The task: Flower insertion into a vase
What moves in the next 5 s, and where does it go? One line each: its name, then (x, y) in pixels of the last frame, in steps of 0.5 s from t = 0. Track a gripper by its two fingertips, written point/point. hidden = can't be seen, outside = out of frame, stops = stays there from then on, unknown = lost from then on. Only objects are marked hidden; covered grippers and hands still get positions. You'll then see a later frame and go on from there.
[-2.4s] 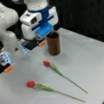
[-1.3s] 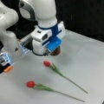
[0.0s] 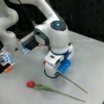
red tulip with green stem: (64, 76) (64, 76) (64, 76) (64, 76) (64, 76) (64, 76) (64, 76) (64, 75) (61, 65) (56, 55) (51, 46)
gripper: (57, 74)/(65, 65) (60, 79)/(69, 71) (61, 81)/(69, 72) (61, 81)/(69, 72) (60, 81)/(69, 73) (60, 81)/(68, 73) (63, 78)/(66, 76) (64, 77)/(65, 76) (61, 67)/(62, 67) (54, 53)/(55, 52) (50, 45)/(50, 44)

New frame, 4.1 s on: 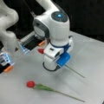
red tulip with green stem: (60, 62) (55, 53) (50, 44) (48, 40) (46, 34) (43, 25) (43, 22) stops
gripper: (60, 64)/(60, 63) (53, 51)/(53, 50) (49, 43)/(50, 43) (48, 41)/(48, 41) (46, 37)/(46, 37) (43, 24)/(44, 24) (43, 23)/(43, 23) stops

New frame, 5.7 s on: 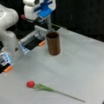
red tulip with green stem: (43, 22) (43, 21) (43, 20) (43, 19) (43, 18) (42, 13) (43, 10) (42, 11) (38, 11) (36, 10) (40, 11)
gripper: (43, 23)/(43, 23) (44, 22)/(44, 22) (43, 22)/(44, 22) (43, 23)/(44, 22) (43, 19)/(43, 18) (41, 14)/(42, 14) (43, 11)/(43, 11) (42, 12)/(43, 12) (37, 13)/(38, 12) (35, 12)/(36, 11) (40, 13)/(41, 13)

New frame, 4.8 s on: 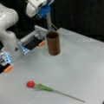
red tulip with green stem: (39, 11) (41, 11) (41, 11) (41, 11) (40, 11) (40, 13) (42, 15) (43, 16) (44, 18) (45, 20) (47, 23)
gripper: (39, 13)/(39, 13) (41, 13)/(41, 12) (41, 13)/(41, 12) (41, 13)/(41, 12) (39, 12)/(39, 12) (39, 13)/(40, 13) (41, 14)/(42, 14) (41, 14)/(42, 14) (43, 18)/(43, 18) (46, 23)/(46, 22) (49, 27)/(49, 27)

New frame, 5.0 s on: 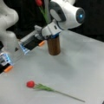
red tulip with green stem: (47, 23) (48, 26) (47, 26) stops
gripper: (49, 27)/(49, 27) (47, 30)/(52, 27) (46, 29)/(55, 24) (49, 29)/(59, 23) (42, 28)/(54, 22) (35, 39)/(47, 31) (32, 59)/(45, 49) (35, 76)/(48, 65) (38, 86)/(50, 74) (42, 90)/(52, 78) (44, 94)/(53, 82)

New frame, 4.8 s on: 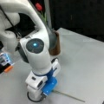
red tulip with green stem: (54, 91) (54, 91) (54, 91) (54, 91) (54, 91) (54, 91) (53, 92) (52, 85) (50, 75) (47, 65) (47, 53)
gripper: (43, 93)/(53, 81) (46, 96)/(55, 84) (48, 97)/(57, 86) (49, 98)/(57, 87) (49, 99)/(57, 88) (50, 97)/(56, 90) (53, 93)/(54, 92) (52, 87)/(52, 86) (50, 77)/(50, 76) (46, 65)/(47, 65) (46, 53)/(47, 53)

